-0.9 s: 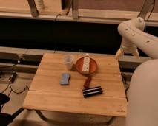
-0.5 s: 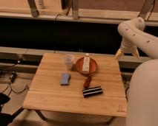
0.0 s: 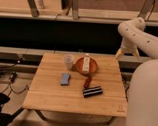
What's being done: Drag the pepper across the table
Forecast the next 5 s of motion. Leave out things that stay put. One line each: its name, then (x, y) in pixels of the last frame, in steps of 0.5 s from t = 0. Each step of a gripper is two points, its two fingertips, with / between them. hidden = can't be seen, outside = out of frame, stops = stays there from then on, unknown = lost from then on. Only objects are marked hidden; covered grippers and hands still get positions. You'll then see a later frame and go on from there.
robot's right gripper: (117, 60)/(136, 59) (117, 60)/(136, 59) (117, 60)/(136, 59) (112, 58)/(131, 56) (98, 62)/(117, 61) (94, 60)/(113, 62) (93, 67)/(111, 66) (87, 81)/(104, 77) (82, 83)/(99, 81) (80, 84)/(97, 81) (85, 85)/(102, 82)

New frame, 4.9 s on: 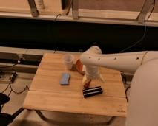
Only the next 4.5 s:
red pepper: (87, 83) (87, 83) (87, 83) (87, 83) (87, 83) (88, 82) (92, 81) (99, 79) (106, 78) (113, 76)
robot's right gripper: (84, 84)/(101, 82) (84, 86)/(100, 83) (77, 86)/(92, 83) (76, 85)/(91, 83) (80, 85)/(92, 84) (86, 85)/(89, 84) (91, 83)/(92, 83) (96, 81)/(97, 81) (105, 80)/(106, 80) (113, 79)/(114, 80)

